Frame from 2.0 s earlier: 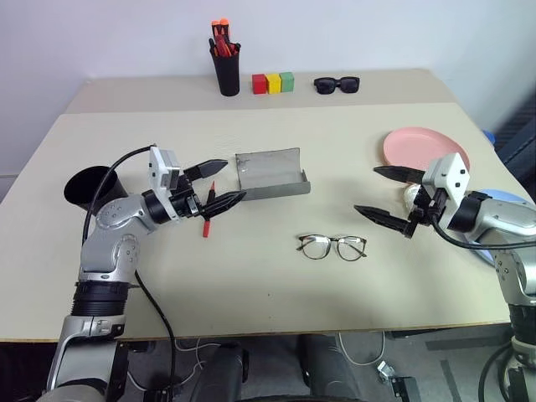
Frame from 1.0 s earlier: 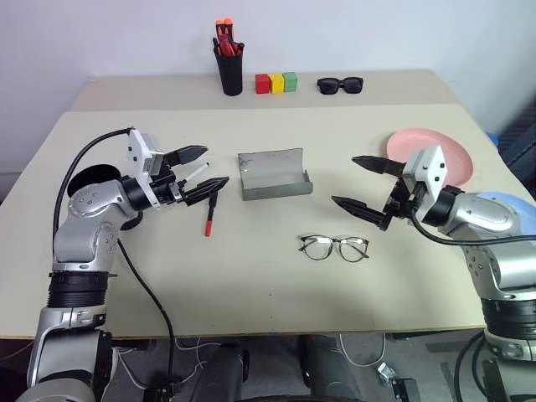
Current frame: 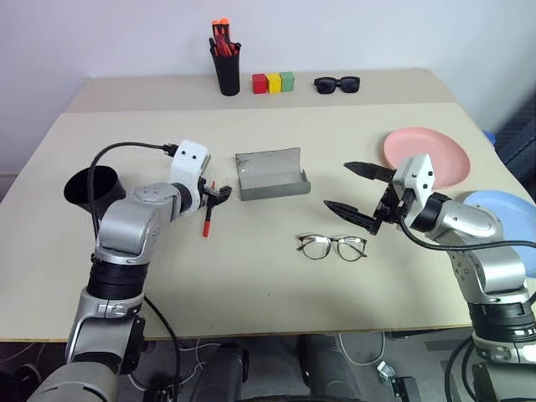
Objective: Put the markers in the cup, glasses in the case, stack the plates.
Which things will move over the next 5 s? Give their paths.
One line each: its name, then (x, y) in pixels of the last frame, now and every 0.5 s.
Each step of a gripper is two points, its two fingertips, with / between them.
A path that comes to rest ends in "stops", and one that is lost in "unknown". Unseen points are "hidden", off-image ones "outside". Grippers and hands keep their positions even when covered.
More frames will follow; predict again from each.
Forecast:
red and black marker: (209, 209) (209, 209) (209, 209) (208, 207) (224, 175) (186, 148) (116, 134) (65, 127) (87, 165) (117, 197) (117, 197)
left gripper: (201, 170)/(231, 188) (186, 188)/(222, 192) (189, 200)/(228, 203) (205, 202)/(213, 203) (227, 162)/(234, 165) (187, 132)/(194, 134) (112, 118)/(120, 119) (58, 111)/(66, 112) (58, 126)/(82, 129) (65, 126)/(106, 130) (121, 112)/(159, 126)
right gripper: (343, 164)/(323, 201) (343, 166)/(323, 202) (353, 178)/(338, 219) (354, 178)/(338, 218) (354, 175)/(336, 214) (350, 171)/(334, 210) (345, 168)/(330, 210) (342, 166)/(327, 209) stops

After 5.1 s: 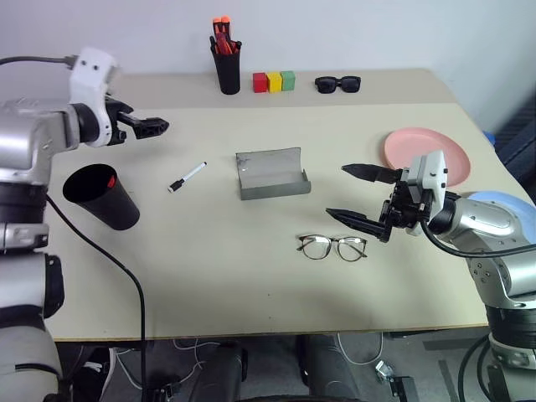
white marker with black cap: (188, 178) (188, 178) (188, 178) (188, 178) (189, 177) (195, 163) (207, 94) (172, 29) (121, 63) (69, 97) (53, 135)
left gripper: (132, 109)/(169, 125) (147, 130)/(180, 153) (166, 157)/(189, 183) (172, 166)/(191, 190) (175, 176)/(185, 190) (183, 169)/(188, 174) (198, 110)/(203, 115) (172, 56)/(178, 63) (129, 91)/(136, 96) (86, 125)/(94, 129) (63, 150)/(77, 152)

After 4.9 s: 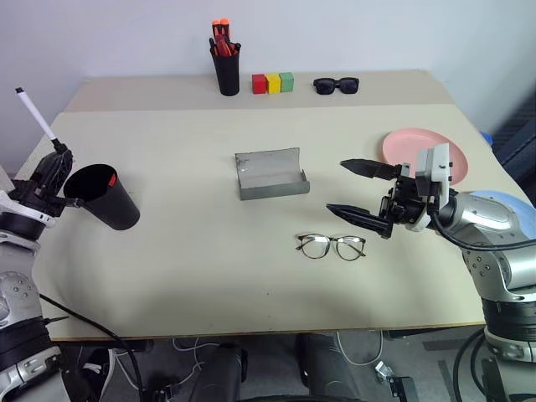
white marker with black cap: (42, 122) (97, 188) (98, 202) (98, 202) hidden (98, 202) (98, 202) (98, 202) (98, 202) (98, 202) hidden
gray glasses case: (272, 175) (272, 175) (272, 175) (272, 175) (272, 175) (272, 175) (270, 175) (261, 173) (243, 202) (252, 202) (250, 203)
left gripper: (64, 149)/(71, 152) (59, 152)/(101, 154) (88, 99)/(121, 103) (183, 126)/(202, 151) (192, 147)/(211, 175) (253, 163)/(271, 188) (277, 180)/(290, 201) (266, 187)/(271, 194) (247, 216)/(251, 223) (249, 207)/(255, 222) (231, 180)/(241, 214)
right gripper: (339, 162)/(326, 205) (339, 162)/(325, 204) (340, 161)/(326, 203) (350, 176)/(336, 216) (339, 178)/(325, 215) (349, 164)/(332, 202) (357, 165)/(338, 201) (357, 165)/(338, 202) (355, 164)/(336, 202) (347, 176)/(332, 214) (334, 209)/(327, 248)

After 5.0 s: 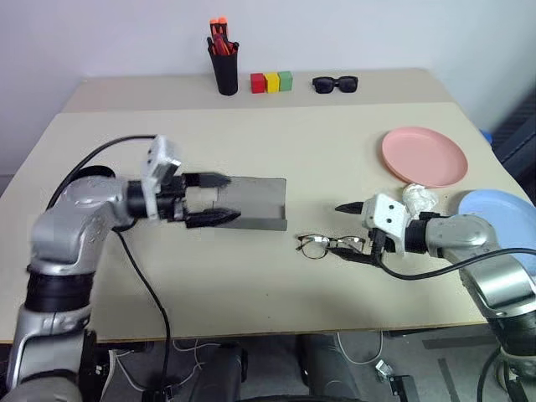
clear-lens eyeglasses: (332, 247) (332, 247) (337, 244) (338, 235) (294, 168) (250, 155) (243, 184) (245, 203) (246, 213) stops
left gripper: (231, 180)/(241, 214) (210, 192)/(219, 229) (212, 193)/(220, 231) (206, 190)/(214, 226) (171, 183)/(182, 218) (144, 178)/(159, 214) (152, 178)/(167, 214) (153, 179)/(168, 215) (154, 176)/(170, 211) (156, 164)/(173, 197) (214, 142)/(223, 148)
right gripper: (334, 209)/(327, 248) (336, 222)/(332, 248) (337, 231)/(337, 245) (340, 225)/(339, 229) (302, 160)/(300, 166) (257, 150)/(255, 155) (249, 178)/(246, 183) (249, 197)/(247, 202) (254, 186)/(243, 199) (263, 143)/(240, 173) (335, 174)/(322, 211)

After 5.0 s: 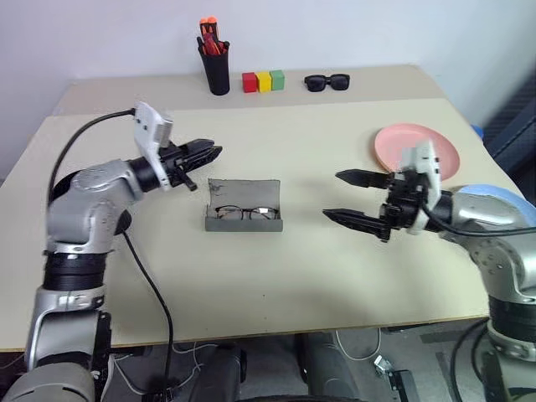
gray glasses case: (244, 205) (244, 205) (250, 209) (245, 225) (243, 229) stops
blue plate: (500, 228) (500, 228) (508, 233) (508, 233) (508, 233) (508, 233) (508, 233) (509, 230) (509, 226) (500, 204) (462, 142)
left gripper: (214, 142)/(223, 148) (244, 147)/(248, 150) (245, 175)/(250, 178) (244, 196)/(248, 201) (235, 209)/(240, 213) (241, 195)/(247, 199) (245, 141)/(259, 153) (247, 130)/(262, 148) (250, 131)/(264, 152) (250, 127)/(265, 150) (245, 118)/(262, 142)
right gripper: (335, 174)/(322, 211) (333, 170)/(317, 207) (336, 164)/(317, 198) (337, 162)/(318, 197) (336, 162)/(317, 197) (337, 160)/(317, 196) (377, 145)/(349, 176) (422, 164)/(398, 187) (457, 194)/(444, 208) (467, 197)/(462, 206) (433, 148)/(426, 158)

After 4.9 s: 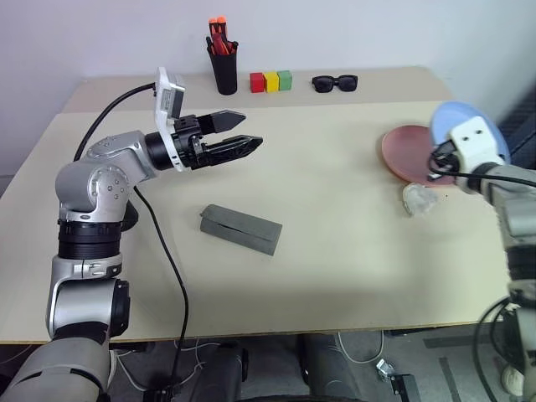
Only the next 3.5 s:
blue plate: (470, 140) (431, 152) (427, 152) (427, 152) (427, 152) (420, 149) (423, 150) (428, 153)
crumpled white tissue: (420, 200) (420, 200) (420, 200) (417, 194) (423, 175) (416, 161) (417, 161) (423, 164)
left gripper: (246, 116)/(263, 140) (242, 126)/(260, 149) (244, 126)/(260, 148) (243, 122)/(260, 143) (238, 119)/(257, 138) (217, 123)/(240, 144) (223, 140)/(244, 170) (220, 182)/(234, 217)
right gripper: (436, 147)/(432, 155) (420, 151)/(402, 168) (448, 168)/(405, 192) (433, 176)/(407, 190) (432, 165)/(415, 169) (428, 102)/(397, 113) (362, 123)/(343, 154) (365, 164)/(350, 203)

